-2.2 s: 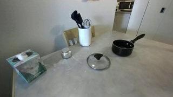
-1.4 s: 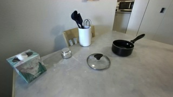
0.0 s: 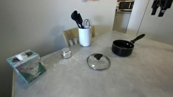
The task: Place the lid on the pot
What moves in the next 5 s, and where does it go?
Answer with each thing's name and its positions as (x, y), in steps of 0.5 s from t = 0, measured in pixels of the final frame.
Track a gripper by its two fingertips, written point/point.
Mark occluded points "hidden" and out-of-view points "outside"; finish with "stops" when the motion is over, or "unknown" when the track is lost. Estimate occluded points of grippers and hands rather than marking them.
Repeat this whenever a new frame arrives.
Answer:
gripper: (153, 15)/(160, 16) (152, 14)/(160, 16) (144, 16)/(150, 18) (128, 20)/(133, 23) (129, 20)/(131, 23) (116, 32)/(111, 36) (108, 42)/(101, 48) (106, 43)/(101, 49) (102, 41)/(101, 48) (99, 50)/(101, 58) (99, 53)/(101, 60)

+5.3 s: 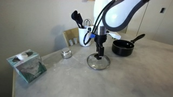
glass lid with black knob: (99, 61) (99, 61) (98, 59) (97, 53) (102, 44) (110, 40) (116, 39) (120, 37) (122, 38) (123, 41) (124, 42)
gripper: (97, 52)/(100, 59) (96, 55)/(98, 60) (98, 55)/(98, 58) (96, 48)/(95, 52) (101, 39)/(100, 42) (110, 36)/(108, 38) (118, 33)/(116, 36) (122, 30)/(121, 33) (121, 35)/(120, 37) (123, 37)/(121, 39) (125, 39)/(123, 41)

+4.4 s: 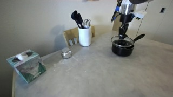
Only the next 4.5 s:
gripper: (123, 37)/(121, 39) (124, 38)/(123, 40) (125, 40)/(124, 41) (125, 40)/(124, 41) (124, 40)/(123, 41) (122, 39)/(121, 40) (122, 39)/(119, 41) (124, 39)/(120, 41) (127, 34)/(121, 38) unknown

